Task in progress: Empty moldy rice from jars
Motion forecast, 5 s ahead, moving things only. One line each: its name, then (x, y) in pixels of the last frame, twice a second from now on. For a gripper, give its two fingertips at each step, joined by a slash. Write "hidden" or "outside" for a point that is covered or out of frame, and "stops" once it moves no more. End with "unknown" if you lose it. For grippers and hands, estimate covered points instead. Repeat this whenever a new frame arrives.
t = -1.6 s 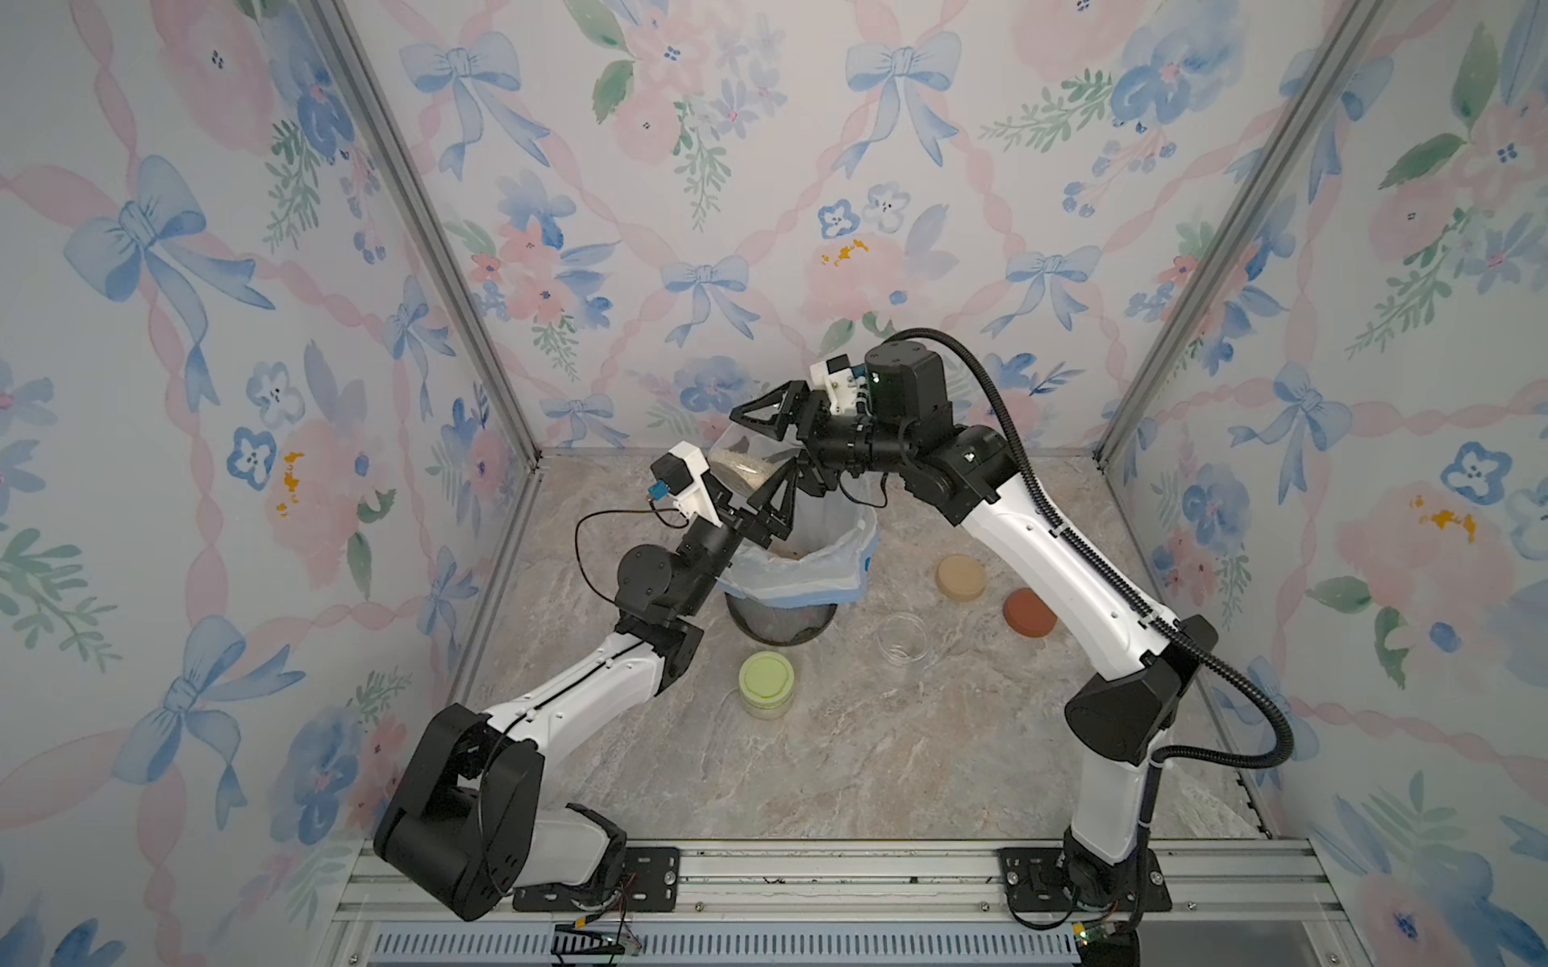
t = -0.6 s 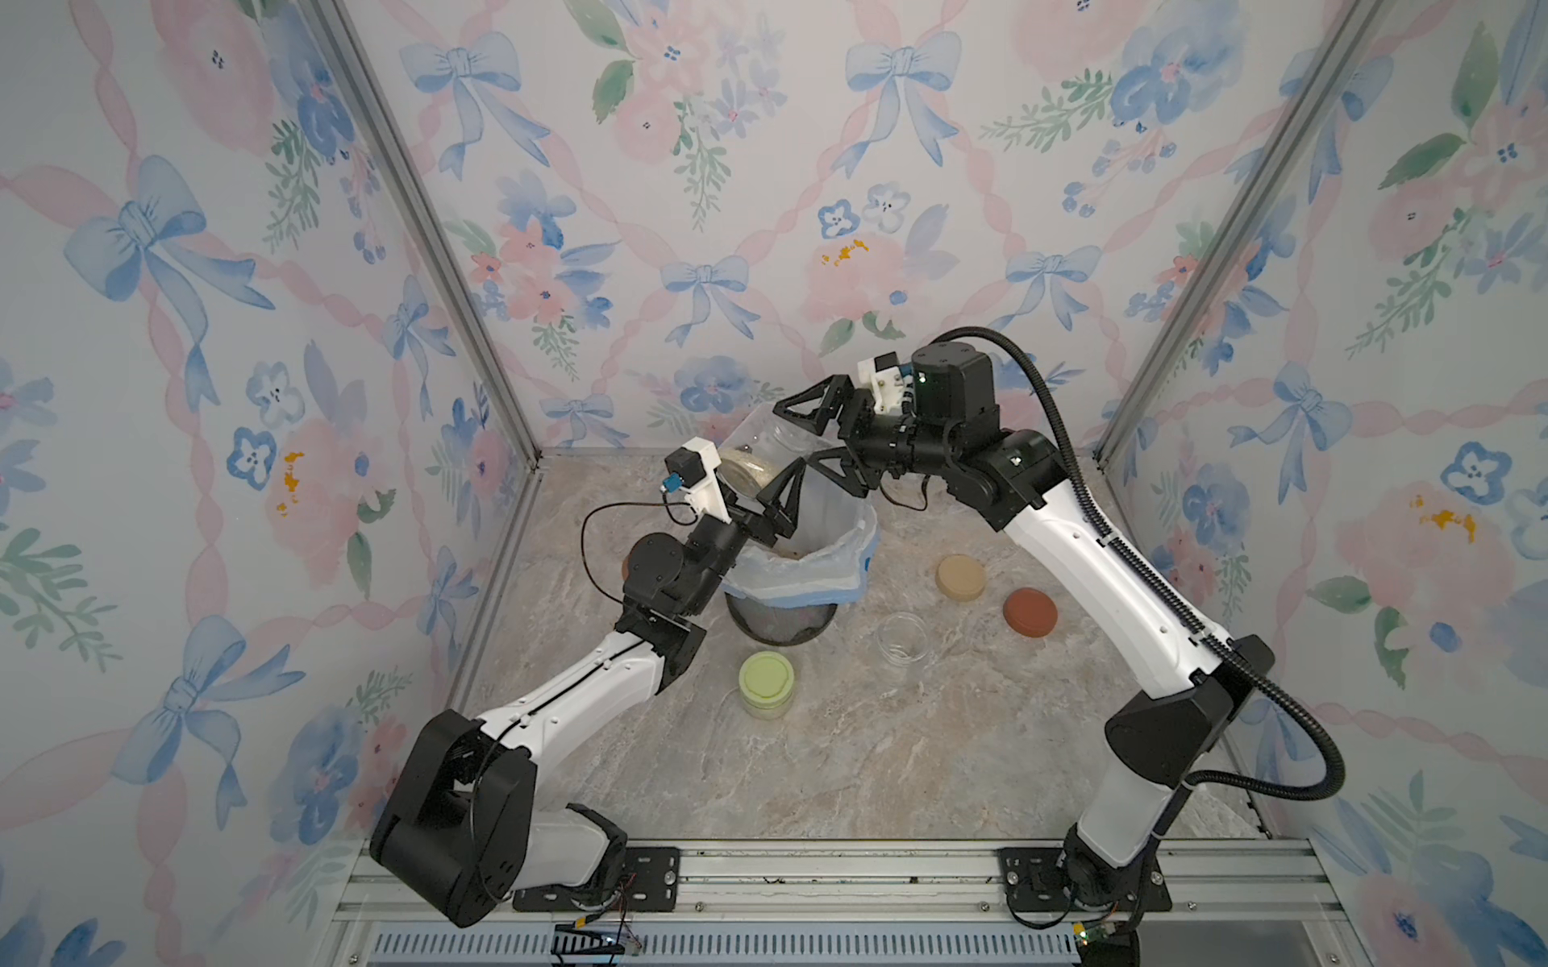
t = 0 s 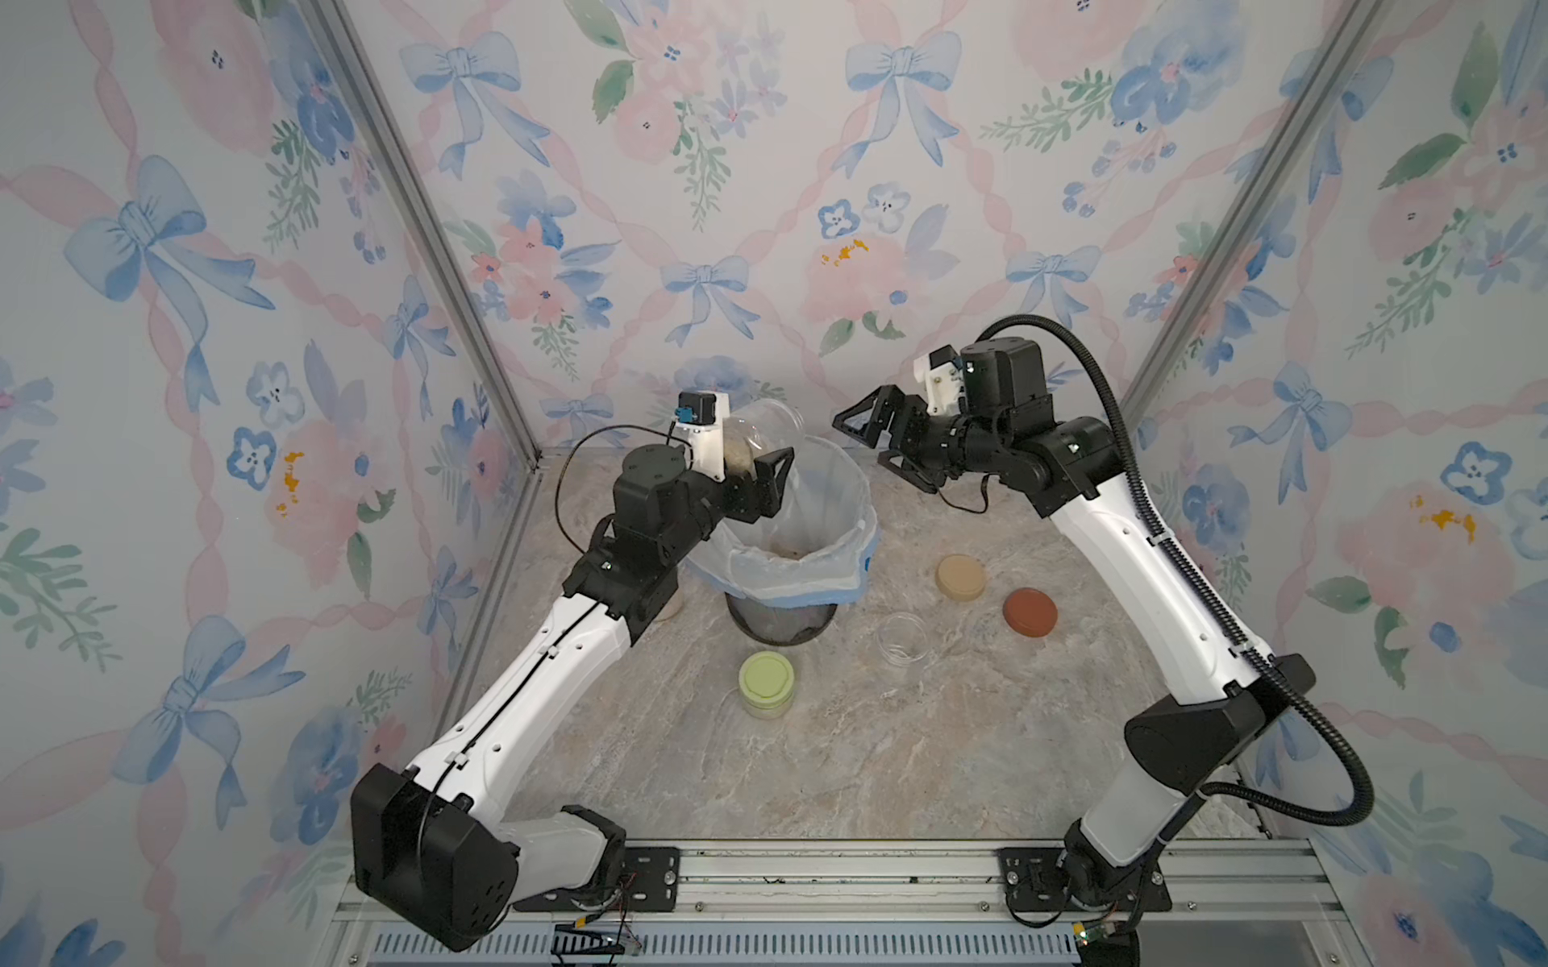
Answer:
clear glass jar: (759, 445) (768, 462) (776, 477) (773, 465) (764, 452) (782, 463) (783, 472) (776, 468) (785, 467) (797, 499) (797, 505)
robot's left gripper: (734, 441)/(789, 452) (750, 445)/(807, 450) (753, 509)/(809, 508) (757, 471)/(806, 451) (751, 481)/(796, 456) (726, 473)/(789, 477) (748, 488)/(801, 474) (772, 498)/(817, 473) (744, 474)/(807, 474) (769, 551)/(825, 554) (778, 512)/(834, 509)
robot's right gripper: (838, 421)/(880, 457) (861, 421)/(904, 453) (859, 432)/(902, 463) (862, 427)/(903, 461) (861, 424)/(902, 458) (861, 424)/(902, 459) (867, 431)/(908, 466) stops

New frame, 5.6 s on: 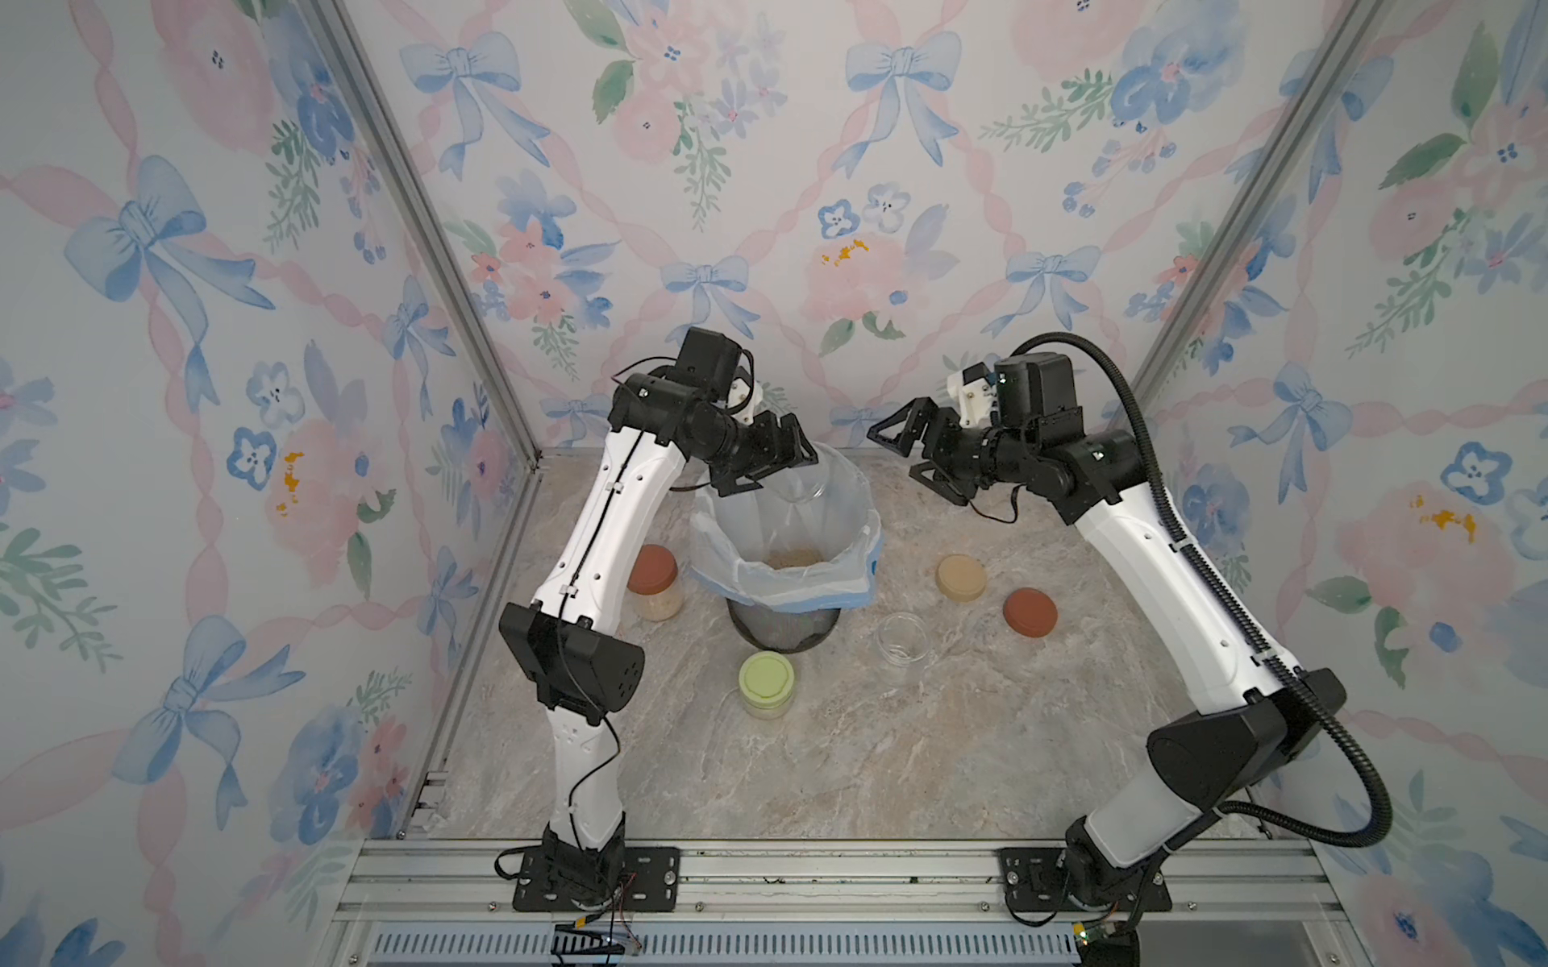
clear glass jar: (781, 457) (779, 445) (766, 447) (767, 453) (779, 448) (785, 441) (783, 437) (792, 429) (817, 429) (852, 453) (906, 481)
robot's left gripper: (767, 481)/(815, 458) (767, 473)/(819, 459) (748, 455)/(800, 450) (743, 449)/(792, 455) (774, 439)/(822, 449) (788, 434)/(836, 444) (788, 430)/(837, 441) (779, 427)/(832, 437) (766, 437)/(816, 458) (754, 470)/(805, 496) (751, 496)/(800, 525)
robot's right gripper: (872, 433)/(910, 470) (871, 426)/(904, 474) (854, 409)/(877, 471) (805, 414)/(825, 480) (784, 400)/(803, 467) (778, 407)/(791, 459) (777, 399)/(793, 457) (781, 391)/(801, 444) (809, 386)/(836, 430) (816, 445)/(863, 458) (866, 479)/(922, 478)

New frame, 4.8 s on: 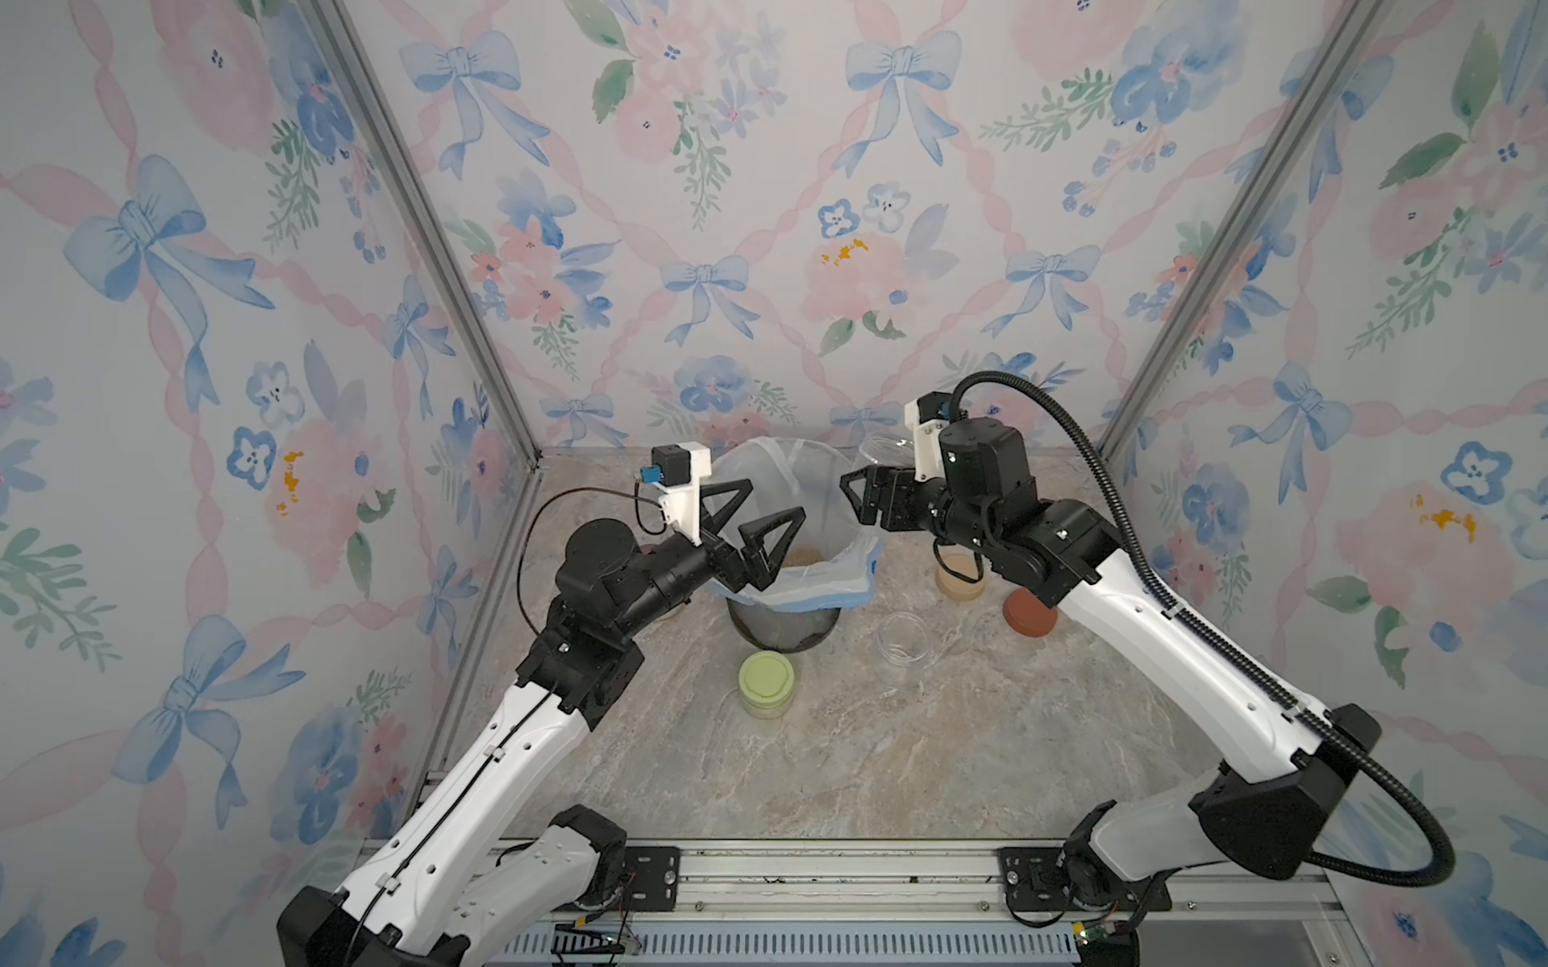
clear glass jar: (885, 469) (938, 506) (989, 568) (997, 607) hidden (994, 633) hidden hidden (994, 633) stops
robot's left gripper: (751, 486)/(801, 514) (753, 512)/(800, 540) (757, 526)/(802, 555) (757, 531)/(801, 559) (760, 541)/(803, 568) (758, 543)/(802, 570) (752, 547)/(796, 575) (741, 558)/(788, 584) (704, 546)/(762, 562) (648, 572)/(717, 574) (633, 587)/(705, 585)
robot's right gripper: (847, 480)/(899, 480) (902, 509)/(961, 507) (969, 579)/(1028, 589) (972, 613)/(1027, 630) (967, 616)/(1018, 636) (960, 624)/(1019, 648) (967, 611)/(1028, 638) (924, 584)/(991, 600) (828, 663)/(893, 649) (759, 710)/(821, 687) (725, 704)/(787, 681)

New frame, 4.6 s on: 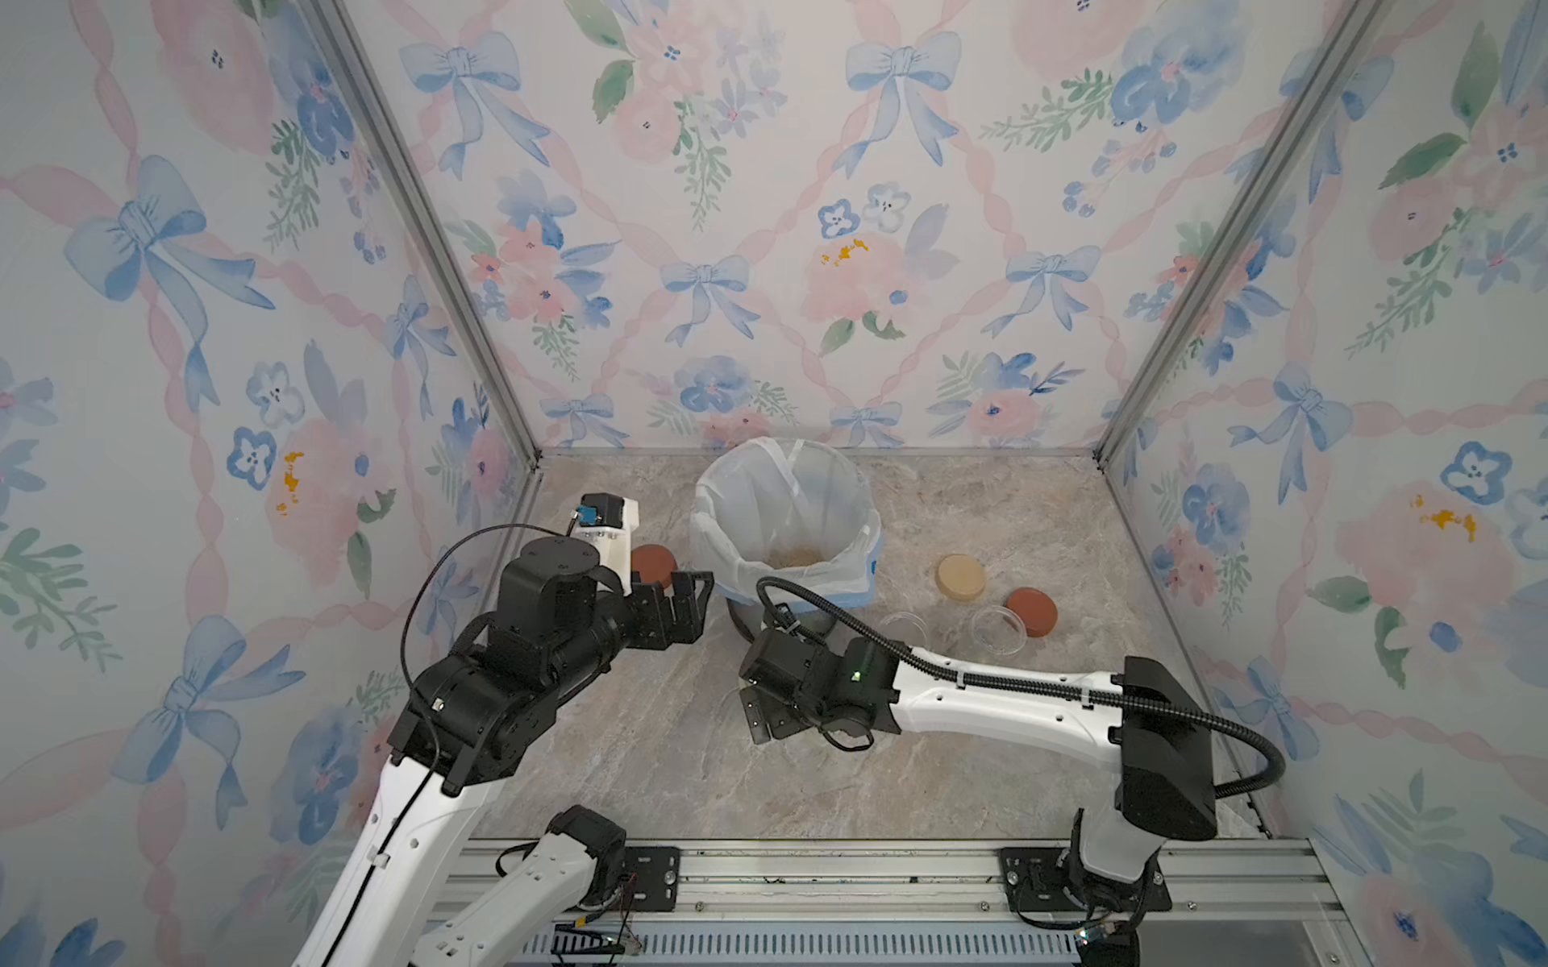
light green lid: hidden hidden hidden hidden hidden hidden hidden hidden hidden (851, 573) (858, 542)
robot's left gripper: (640, 578)/(711, 578) (632, 586)/(704, 584) (630, 584)/(702, 584) (630, 583)/(702, 583) (630, 585)/(702, 585) (627, 585)/(700, 586) (624, 578)/(697, 581) (644, 548)/(714, 558) (669, 520)/(736, 536) (704, 496)/(765, 523) (742, 483)/(797, 522)
robot's right gripper: (750, 712)/(812, 688) (726, 704)/(788, 680) (737, 699)/(798, 676) (735, 697)/(795, 676) (736, 695)/(788, 676) (737, 691)/(786, 674) (746, 686)/(797, 668) (762, 673)/(815, 653) (781, 657)/(835, 637) (811, 594)/(865, 584) (838, 544)/(890, 540)

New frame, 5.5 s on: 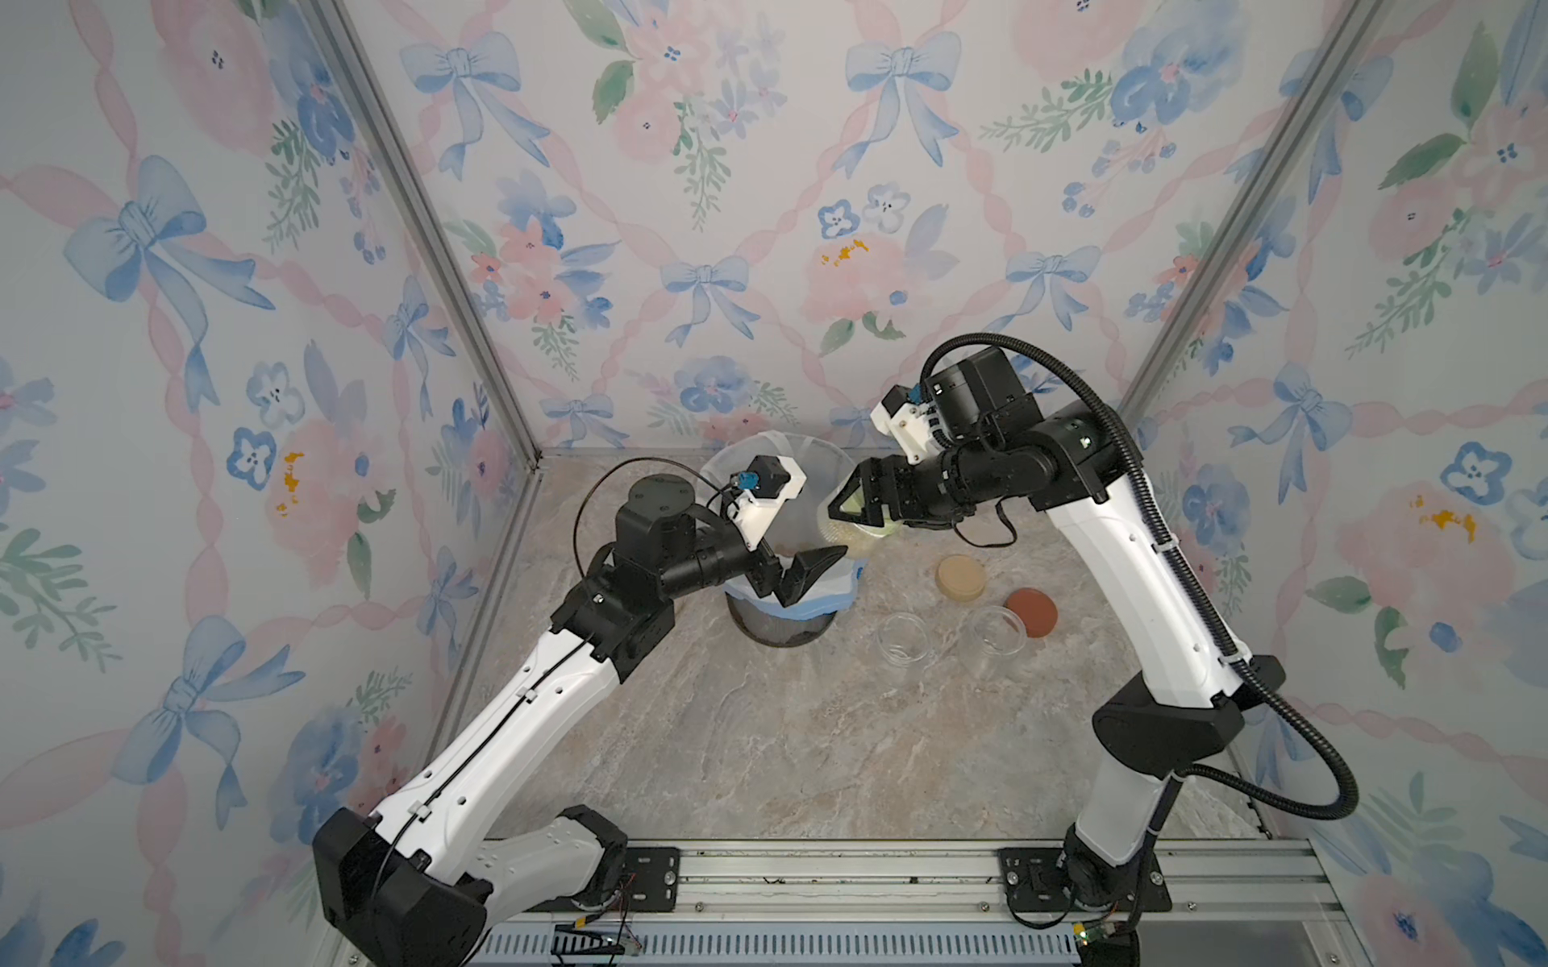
clear glass jar: (854, 517) (844, 517) (839, 515) (833, 509) (820, 495) (802, 477) stops
light green lid: (861, 500) (851, 503) (847, 498) (841, 490) (829, 476) (814, 460) (809, 457) (807, 457) (809, 459) (825, 464) (825, 453)
robot's left gripper: (802, 489)/(844, 550) (833, 484)/(870, 545) (842, 488)/(873, 538) (839, 484)/(872, 533) (814, 469)/(854, 508) (799, 459)/(844, 486) (798, 459)/(844, 484) (796, 460)/(842, 485) (797, 466)/(841, 491) stops
robot's right gripper: (833, 512)/(880, 515) (819, 517)/(863, 521) (817, 511)/(860, 515) (816, 507)/(858, 511) (813, 500)/(863, 503) (821, 486)/(873, 491) (787, 451)/(843, 452) (776, 444)/(829, 445) (780, 451)/(823, 450) (797, 458)/(823, 453) (798, 445)/(824, 438)

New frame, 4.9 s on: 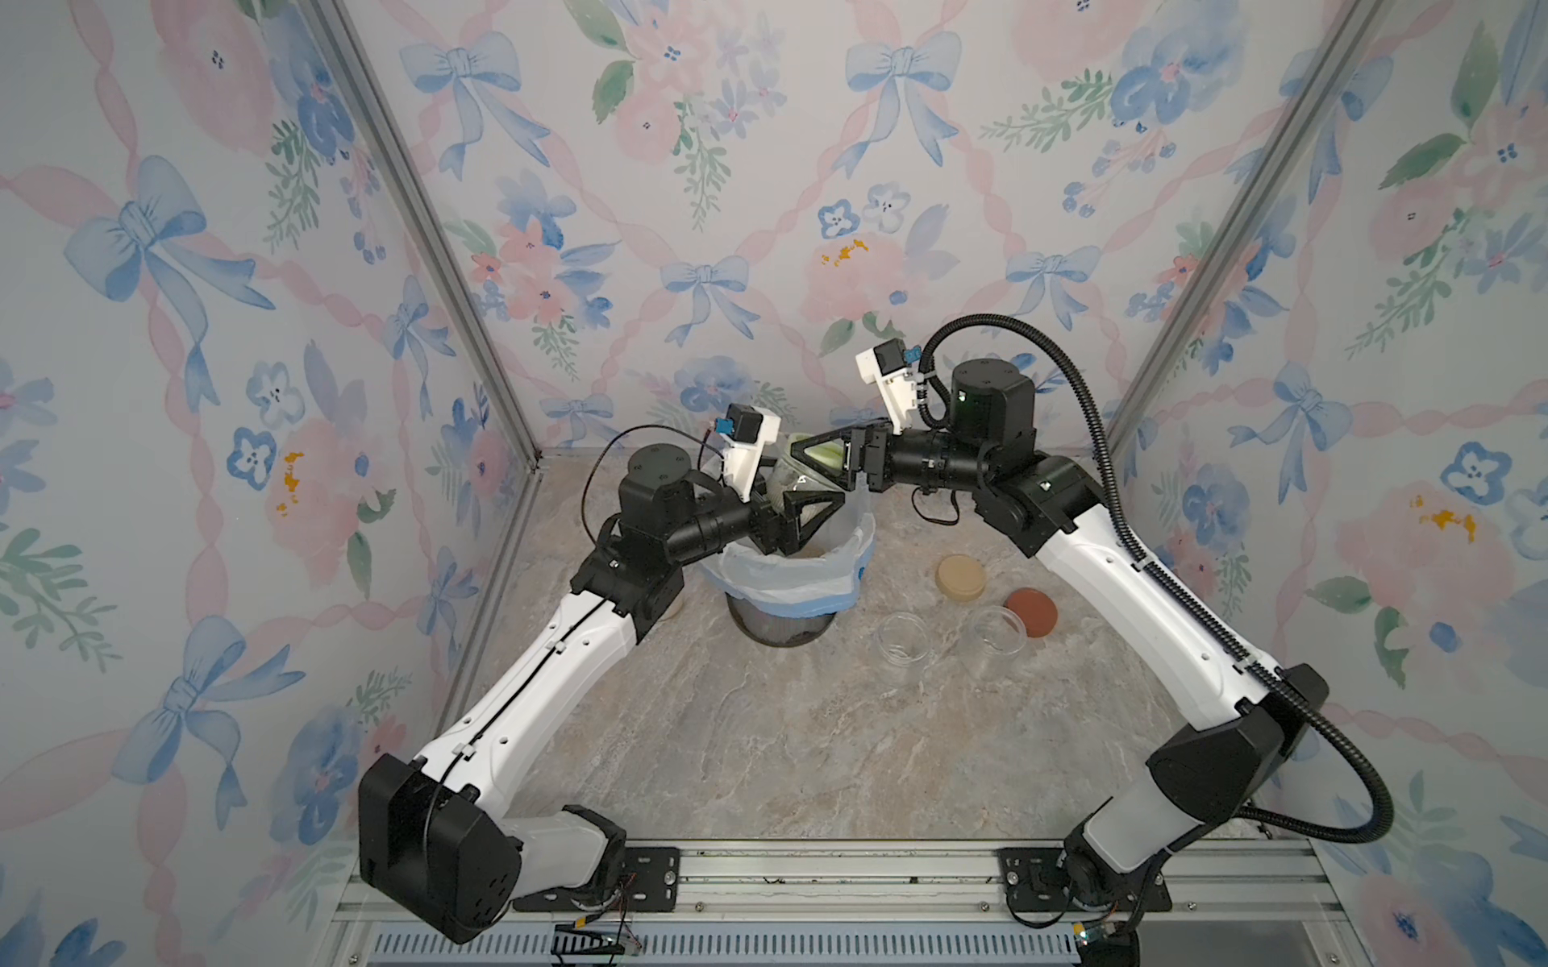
light green lid: (825, 454) (825, 447) (856, 428) (887, 409) (949, 428) (1026, 469) hidden (1046, 558) (1045, 571) stops
robot's left gripper: (805, 468)/(840, 497) (803, 463)/(838, 492) (805, 470)/(839, 500) (807, 474)/(840, 504) (792, 455)/(831, 487) (783, 450)/(823, 483) stops
robot's right gripper: (798, 445)/(823, 439) (797, 437)/(823, 431) (785, 392)/(809, 398) (829, 375)/(859, 384) (943, 422)/(980, 435) (1010, 470)/(1049, 488) (1027, 523)/(1069, 540) (1027, 555)/(1070, 572) (1023, 537)/(1078, 553) (969, 457)/(1025, 475) (882, 435)/(923, 462)

